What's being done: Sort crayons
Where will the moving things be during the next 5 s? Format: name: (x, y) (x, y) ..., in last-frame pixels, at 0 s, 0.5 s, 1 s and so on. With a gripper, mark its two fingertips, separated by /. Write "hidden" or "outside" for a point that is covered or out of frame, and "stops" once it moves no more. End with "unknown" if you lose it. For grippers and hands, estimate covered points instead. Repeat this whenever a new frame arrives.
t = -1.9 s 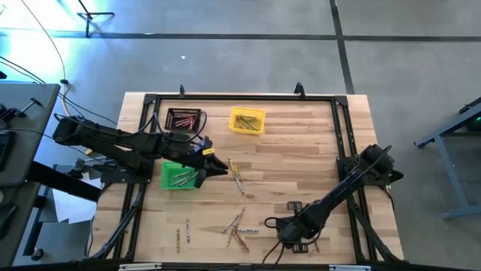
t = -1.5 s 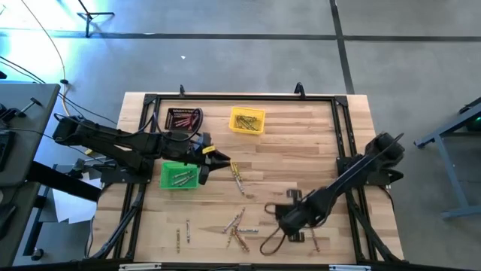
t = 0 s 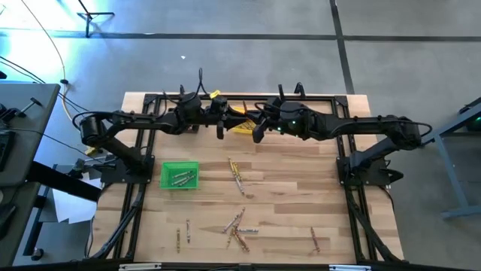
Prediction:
red crayon: (246, 111) (245, 110) (243, 109) (239, 109) (238, 108) (236, 105) hidden hidden hidden hidden hidden
robot's left gripper: (247, 116)/(247, 119) (247, 114)/(247, 117) (247, 115)/(247, 116) (247, 116)/(247, 118) (247, 116)/(247, 116) (243, 111)/(243, 111) (186, 115)/(187, 115) (180, 116)/(183, 117) (203, 121)/(204, 123) (214, 123)/(215, 125) (215, 122)/(216, 124)
robot's right gripper: (247, 111)/(247, 111) (244, 111)/(245, 111) (244, 111)/(245, 110) (240, 113)/(240, 113) (240, 113)/(240, 113) (243, 114)/(247, 109) (257, 116)/(262, 112) (260, 114)/(265, 110) (289, 156)/(295, 153) (304, 219)/(311, 218) (318, 242)/(325, 241)

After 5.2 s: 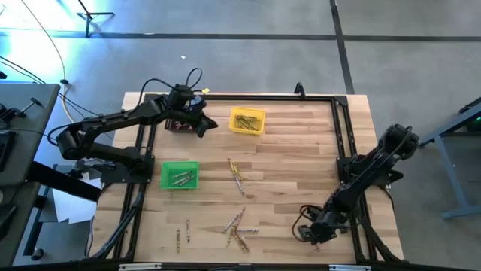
red crayon: (315, 239) (315, 239) (313, 239) (298, 222) (274, 188) (258, 138) (247, 120) (246, 118) stops
robot's left gripper: (216, 124)/(217, 126) (220, 121)/(221, 122) (220, 120)/(221, 122) (220, 120)/(221, 122) (220, 121)/(221, 122) (222, 119)/(222, 122) (236, 114)/(236, 116) (241, 113)/(242, 115) (247, 112)/(247, 117) stops
robot's right gripper: (314, 246)/(320, 244) (313, 243)/(319, 242) (314, 241)/(315, 241) (300, 229)/(300, 229) (273, 195)/(273, 194) (254, 141)/(254, 141) (245, 123)/(245, 123) (246, 119)/(246, 119) stops

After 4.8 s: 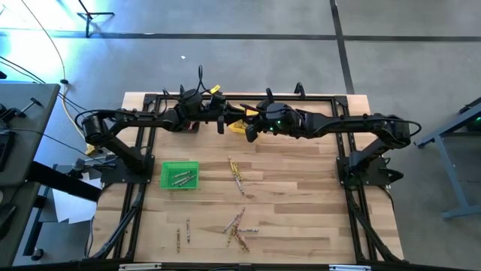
red crayon: (245, 115) hidden hidden hidden hidden hidden hidden hidden hidden hidden (185, 120)
robot's left gripper: (247, 114)/(247, 116) (254, 115)/(254, 118) (256, 117)/(256, 118) (249, 110)/(249, 110) (191, 113)/(191, 113) (184, 117)/(185, 119) (197, 115)/(199, 117) (207, 127)/(208, 130) (209, 152)/(210, 154) (196, 159)/(196, 162) (186, 154)/(185, 156)
robot's right gripper: (244, 117)/(244, 117) (244, 117)/(245, 117) (245, 121)/(245, 121) (248, 128)/(252, 125) (262, 132)/(267, 128) (263, 129)/(268, 126) (265, 132)/(270, 130) (259, 165)/(264, 162) (251, 177)/(256, 174) (243, 175)/(248, 172) (236, 167)/(241, 164)

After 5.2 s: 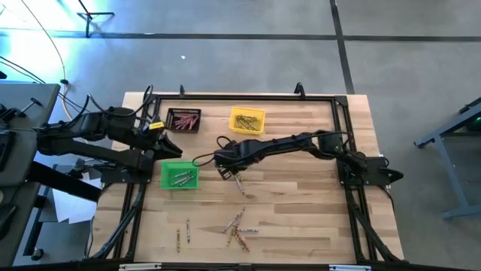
yellow crayon: (236, 172) (236, 172) (236, 172) hidden hidden hidden hidden (247, 123) stops
robot's left gripper: (183, 153)/(182, 155) (180, 151)/(179, 154) (180, 152)/(179, 154) (180, 152)/(179, 154) (180, 152)/(179, 154) (177, 152)/(177, 155) (173, 143)/(173, 146) (168, 129)/(168, 132) (172, 120)/(173, 123) (171, 124)/(173, 126) (172, 134)/(173, 137)
robot's right gripper: (234, 167)/(240, 164) (236, 169)/(242, 166) (238, 169)/(243, 166) (241, 169)/(247, 166) (244, 169)/(244, 168) (234, 158)/(234, 157) (238, 114)/(239, 113) (244, 117)/(245, 116) (246, 132)/(249, 128) (238, 155)/(242, 151) (230, 168)/(235, 166)

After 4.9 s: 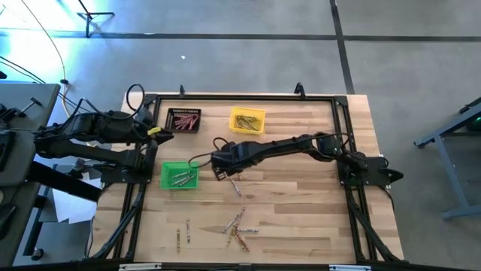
yellow crayon: (237, 171) (237, 171) (235, 171) (235, 171) hidden (249, 124) (248, 124) hidden hidden hidden (247, 124)
robot's left gripper: (173, 133)/(174, 136) (169, 135)/(170, 138) (167, 135)/(168, 137) (167, 134)/(168, 137) (166, 129)/(167, 132) (164, 120)/(166, 122) (164, 117)/(166, 120) (166, 128)/(167, 130) (167, 156)/(167, 158) (195, 167)/(195, 170) (211, 167)/(210, 170)
robot's right gripper: (230, 167)/(235, 165) (234, 174)/(238, 171) (238, 171)/(239, 170) (228, 160)/(229, 160) (243, 118)/(244, 117) (247, 112)/(247, 111) (246, 116)/(247, 116) (252, 124)/(255, 121) (246, 142)/(250, 137) (252, 160)/(255, 154) (257, 156)/(261, 150)

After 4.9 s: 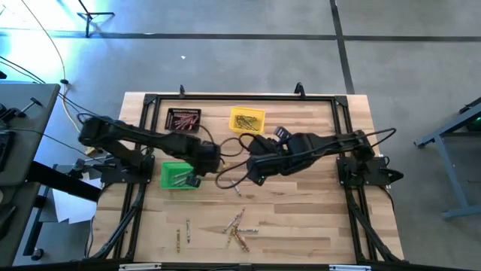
yellow crayon: (217, 170) hidden hidden hidden hidden hidden (254, 114) (252, 117) (251, 119) stops
robot's left gripper: (209, 168)/(208, 171) (214, 169)/(213, 171) (217, 167)/(215, 170) (216, 169)/(215, 171) (221, 163)/(221, 163) (255, 125)/(255, 125) (253, 115)/(253, 115) (252, 117)/(253, 119) (249, 151)/(249, 153) (194, 178)/(194, 181) (179, 179)/(179, 182)
robot's right gripper: (257, 154)/(261, 148) (266, 159)/(270, 153) (278, 169)/(282, 164) (279, 168)/(284, 164) (281, 166)/(286, 162) (288, 160)/(293, 156) (291, 155)/(296, 150) (292, 155)/(296, 151) (289, 156)/(294, 152) (267, 156)/(272, 152) (239, 175)/(244, 172)

